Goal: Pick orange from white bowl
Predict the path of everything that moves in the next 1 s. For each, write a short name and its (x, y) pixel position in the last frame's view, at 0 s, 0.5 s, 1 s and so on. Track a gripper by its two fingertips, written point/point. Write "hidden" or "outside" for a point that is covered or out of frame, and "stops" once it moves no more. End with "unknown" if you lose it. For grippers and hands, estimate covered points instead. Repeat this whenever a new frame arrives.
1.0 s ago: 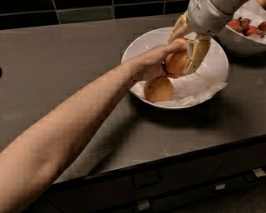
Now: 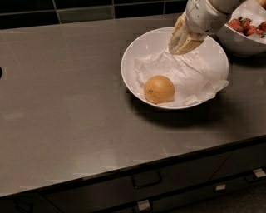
orange: (160, 89) (160, 88) (166, 84)
robot gripper: (170, 51)/(172, 54) (168, 42)/(176, 63) (163, 15)/(187, 75)

